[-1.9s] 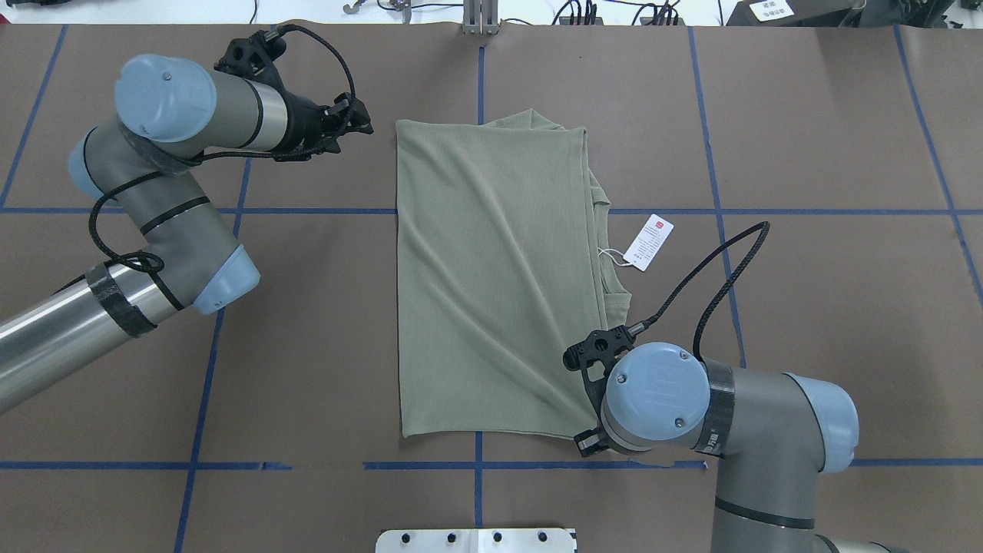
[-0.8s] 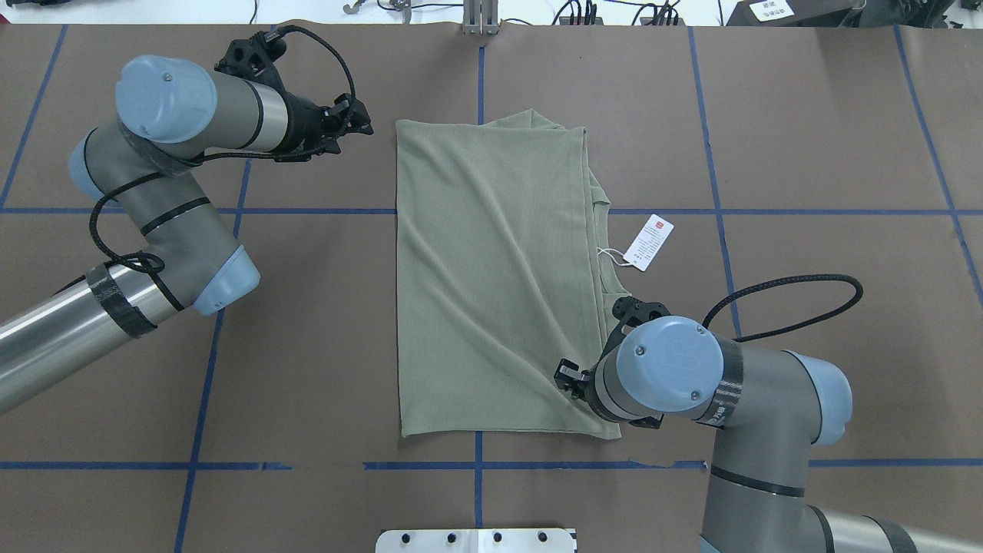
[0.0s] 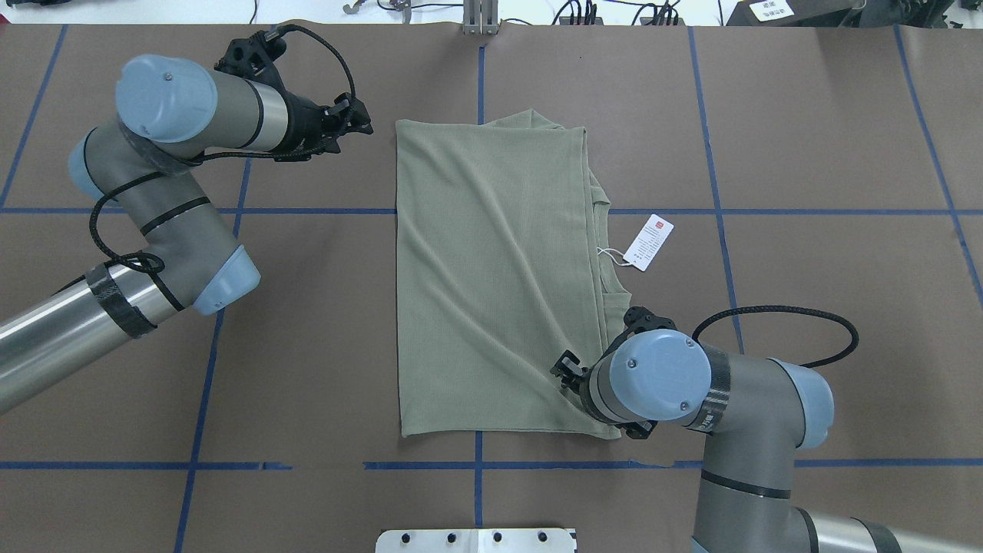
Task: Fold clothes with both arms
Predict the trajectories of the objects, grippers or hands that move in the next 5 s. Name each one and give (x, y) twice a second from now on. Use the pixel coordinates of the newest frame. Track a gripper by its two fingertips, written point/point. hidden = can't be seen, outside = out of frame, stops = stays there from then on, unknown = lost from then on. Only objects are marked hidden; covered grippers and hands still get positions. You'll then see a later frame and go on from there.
olive green shirt: (502, 278) (502, 278) (502, 278) (502, 276) (502, 276) (502, 276) (502, 276) (502, 276) (502, 276) (502, 275) (501, 328)
robot's left gripper: (340, 146)/(370, 128) (339, 145)/(370, 128) (338, 145)/(368, 128) (337, 144)/(367, 126) (337, 151)/(366, 131) (375, 261)/(404, 236) (386, 377)/(415, 351) (397, 417)/(425, 392) (407, 438)/(428, 420) (410, 415)/(411, 414) (407, 488)/(409, 487)
robot's right gripper: (568, 384)/(609, 417) (569, 385)/(609, 416) (580, 389)/(600, 406) (586, 377)/(591, 381) (581, 370)/(586, 374) (588, 372)/(592, 376) (588, 375)/(592, 379) (588, 375)/(592, 379) (587, 374)/(591, 378) (587, 375)/(591, 379) (589, 438)/(594, 443)

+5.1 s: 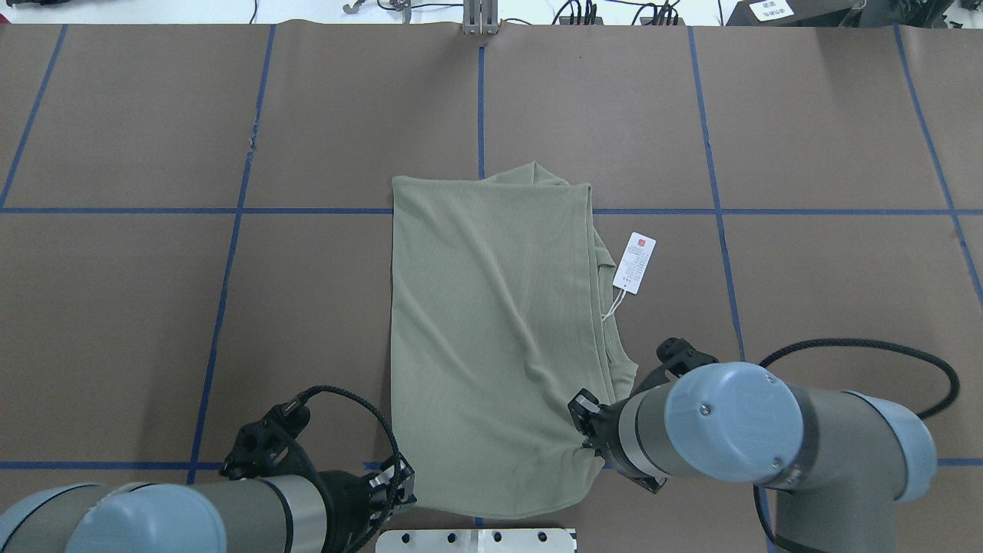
olive green shirt: (501, 343) (503, 317) (502, 297) (499, 286) (496, 280) (496, 280) (496, 280) (496, 278) (496, 273) stops
robot's left gripper: (409, 504)/(411, 503) (416, 383)/(418, 382) (398, 252)/(399, 251) (388, 201)/(389, 200) (353, 140)/(371, 129) (345, 141)/(367, 129) (304, 129)/(328, 119) (285, 122)/(310, 112) (285, 120)/(309, 110) (283, 120)/(308, 110) (227, 132)/(252, 126)
robot's right gripper: (593, 450)/(598, 455) (599, 374)/(603, 379) (585, 276)/(589, 281) (572, 241)/(576, 245) (562, 152)/(596, 171) (580, 143)/(629, 167) (558, 230)/(581, 238) (536, 265)/(536, 265) (545, 224)/(545, 224) (597, 164)/(597, 164) (669, 136)/(669, 136)

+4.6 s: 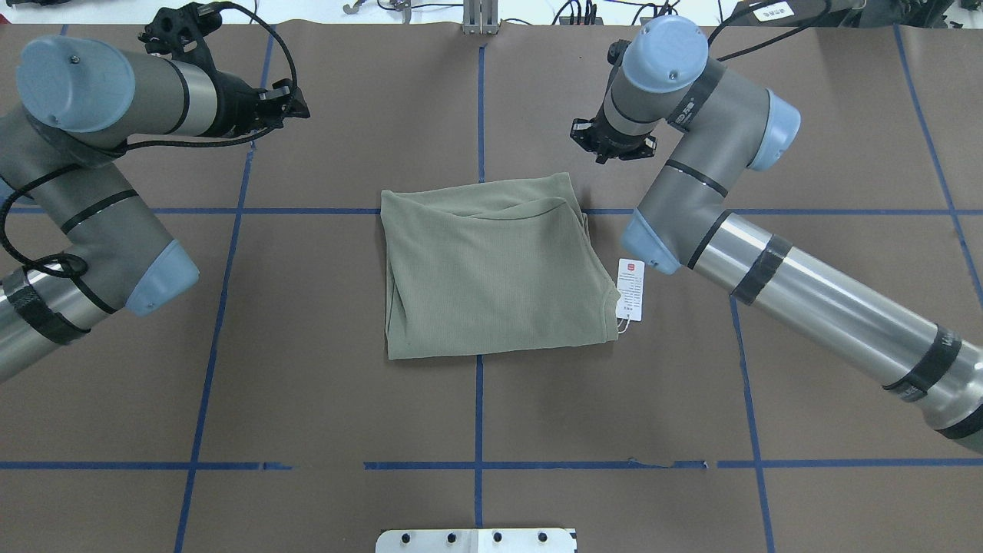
robot's left gripper: (281, 121)/(306, 112) (212, 133)/(238, 129) (47, 133)/(75, 138) outside outside outside outside outside outside outside outside
robot's right gripper: (601, 159)/(601, 159) (686, 134)/(686, 134) (855, 134)/(855, 134) (976, 195)/outside outside outside outside outside outside outside outside

